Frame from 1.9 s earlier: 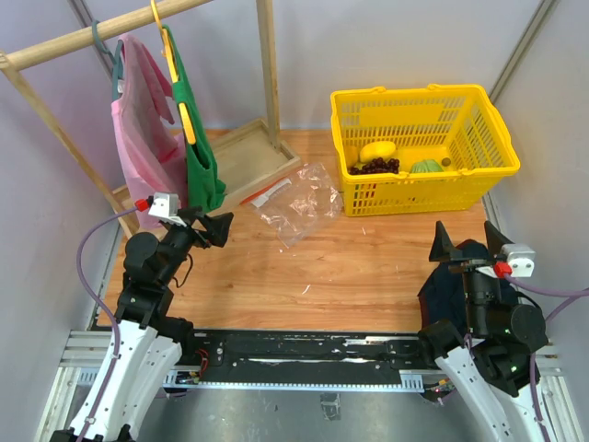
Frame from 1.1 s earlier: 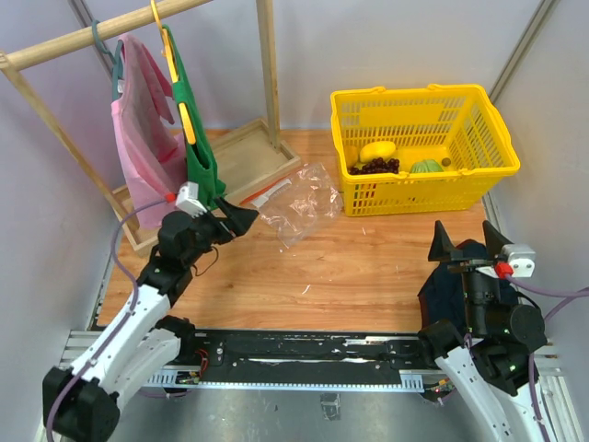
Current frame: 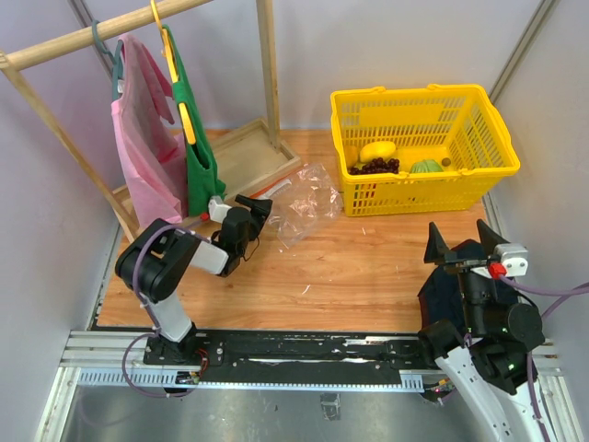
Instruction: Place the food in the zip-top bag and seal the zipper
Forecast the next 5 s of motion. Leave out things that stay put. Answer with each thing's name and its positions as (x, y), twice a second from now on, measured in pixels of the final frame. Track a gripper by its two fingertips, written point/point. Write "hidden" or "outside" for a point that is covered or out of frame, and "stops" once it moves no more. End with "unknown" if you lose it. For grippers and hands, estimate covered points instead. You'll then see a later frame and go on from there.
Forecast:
clear zip-top bag with orange zipper: (297, 203) (297, 203) (292, 209) (281, 215) (268, 217) (268, 218) (275, 226) (287, 237) (290, 241) (292, 239) (301, 235)
robot's left gripper: (261, 217)/(269, 200) (268, 209)/(270, 205) (265, 206)/(265, 206) (257, 201)/(257, 201) (258, 197)/(258, 197) (264, 200)/(264, 200) (268, 226)/(268, 226) (273, 240)/(273, 240) (272, 241)/(272, 241) (268, 233)/(268, 233) (259, 216)/(270, 228)
robot's right gripper: (432, 221)/(477, 217) (430, 221)/(475, 217) (419, 218)/(462, 211) (391, 213)/(430, 198) (361, 224)/(391, 203) (336, 225)/(357, 200) (312, 224)/(324, 194) (302, 223)/(304, 188) (298, 243)/(294, 221) (300, 233)/(300, 233) (310, 214)/(310, 214)

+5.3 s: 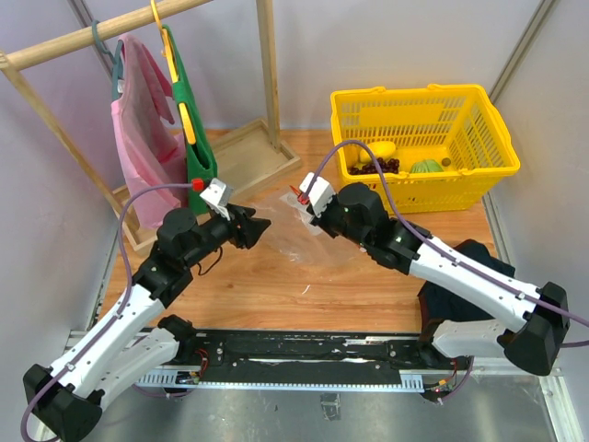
clear zip-top bag with orange zipper: (306, 232) (307, 235) (308, 239) (307, 240) (305, 241) (304, 242) (302, 244) (297, 238) (293, 233) (296, 235) (299, 237)
robot's left gripper: (256, 211)/(270, 220) (275, 213)/(288, 212) (283, 204)/(292, 200) (280, 197)/(288, 194) (282, 198)/(291, 195) (286, 200)/(290, 198) (290, 201)/(290, 201) (281, 192)/(281, 192) (285, 199)/(285, 199) stops
robot's right gripper: (314, 209)/(314, 209) (310, 211)/(311, 210) (305, 215)/(306, 214) (302, 217)/(303, 216) (301, 218)/(301, 218) (299, 221)/(300, 220) (297, 224)/(298, 223) (298, 222)/(309, 208) (295, 226)/(310, 207) (289, 231)/(305, 213) (297, 228)/(312, 213)

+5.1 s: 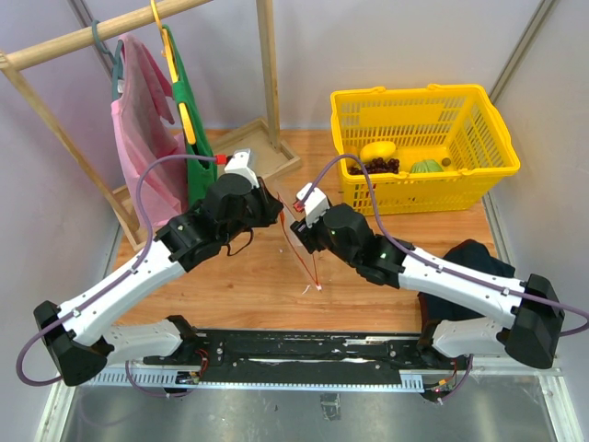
clear zip-top bag with orange zipper: (299, 238) (304, 232) (309, 227) (308, 223) (310, 220) (307, 219) (294, 213) (286, 219) (287, 230) (277, 228) (276, 212)
robot's left gripper: (282, 203)/(282, 203) (280, 204)/(283, 204) (289, 216)/(305, 214) (295, 221)/(303, 219) (288, 219)/(297, 218) (305, 224)/(308, 224) (280, 213)/(280, 213) (260, 216)/(260, 216) (272, 225)/(272, 225) (278, 222)/(278, 222) (270, 208)/(270, 208)
robot's right gripper: (297, 228)/(311, 214) (303, 222)/(304, 221) (309, 212)/(309, 212) (311, 208)/(312, 208) (316, 206)/(317, 206) (315, 207)/(315, 207) (321, 206)/(322, 206) (314, 211)/(315, 211) (316, 218)/(322, 215) (326, 190)/(346, 181) (369, 144)/(400, 135)

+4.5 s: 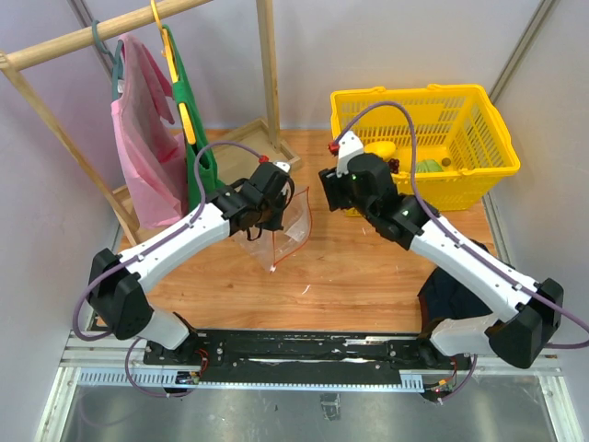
clear zip-top bag with orange zipper: (276, 227) (276, 211) (275, 212) (274, 212) (273, 213) (273, 213) (274, 213) (275, 213) (279, 213) (286, 212) (290, 213)
green cabbage: (427, 172) hidden hidden hidden (427, 172) (430, 161) (430, 145) (411, 133) (368, 144) (325, 165) (298, 182)
robot's left gripper: (278, 221)/(278, 221) (269, 209)/(269, 209) (267, 210)/(267, 210) (269, 214)/(269, 214) (269, 215)/(269, 215) (269, 215)/(269, 215) (270, 216)/(270, 216) (271, 216)/(271, 216) (278, 209)/(278, 209) (284, 208)/(284, 208) (290, 205)/(290, 205)
robot's right gripper: (327, 188)/(348, 178) (372, 142)/(403, 134) (413, 146)/(447, 143) (414, 167)/(444, 166) (413, 171)/(439, 170) (418, 169)/(430, 169) (430, 134)/(444, 134) (411, 126)/(424, 124) (366, 146)/(377, 141) (323, 170)/(329, 161) (299, 185)/(302, 178)

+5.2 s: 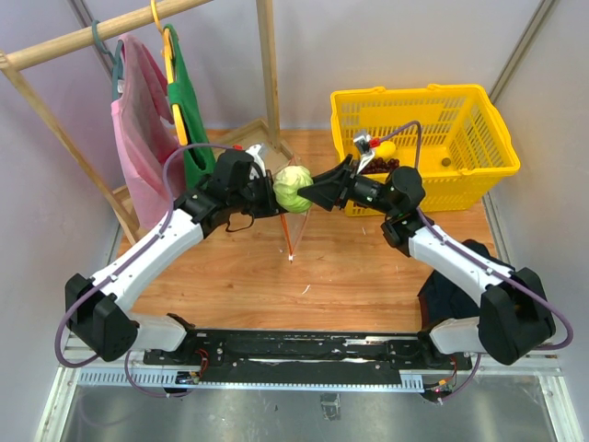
clear zip-top bag with orange zipper: (291, 214) (285, 221) (280, 225) (283, 226) (284, 227) (284, 227) (284, 225) (286, 220) (286, 216) (286, 213) (285, 210)
green cabbage: (294, 189) (298, 196) (298, 211) (301, 218) (292, 226) (273, 233) (269, 237) (273, 238) (274, 238) (273, 238) (271, 234)
robot's left gripper: (289, 208)/(289, 208) (286, 210)/(286, 210) (288, 210)/(288, 210) (291, 214)/(291, 214) (289, 214)/(289, 214) (288, 215)/(288, 215) (283, 213)/(283, 213) (266, 204)/(266, 204) (266, 200)/(266, 200) (269, 197)/(269, 197) (265, 196)/(265, 196)
robot's right gripper: (299, 189)/(303, 182) (301, 196)/(307, 190) (296, 212)/(304, 204) (290, 224)/(305, 207) (295, 212)/(316, 187) (307, 215)/(330, 197) (314, 216)/(315, 216) (317, 197)/(317, 197) (318, 203)/(325, 198) (323, 182)/(345, 164) (377, 154)/(408, 141)

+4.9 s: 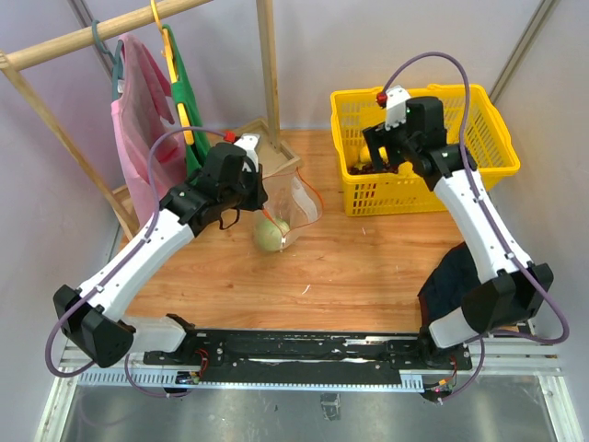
clear zip-top bag with orange zipper: (285, 210) (281, 208) (280, 207) (279, 207) (278, 207) (278, 208) (278, 210) (277, 209) (276, 211) (271, 209) (267, 208)
yellow bell pepper: hidden hidden hidden hidden hidden (421, 152) (383, 140) (312, 169) (282, 180) (277, 191) (269, 192)
robot's right gripper: (373, 154)/(403, 141) (394, 156)/(424, 147) (391, 184)/(417, 176) (393, 196)/(410, 191) (399, 186)/(417, 180) (409, 148)/(431, 143) (373, 143)/(394, 135) (300, 178)/(317, 163) (270, 190)/(285, 175) (267, 204)/(283, 193) (260, 201)/(276, 192)

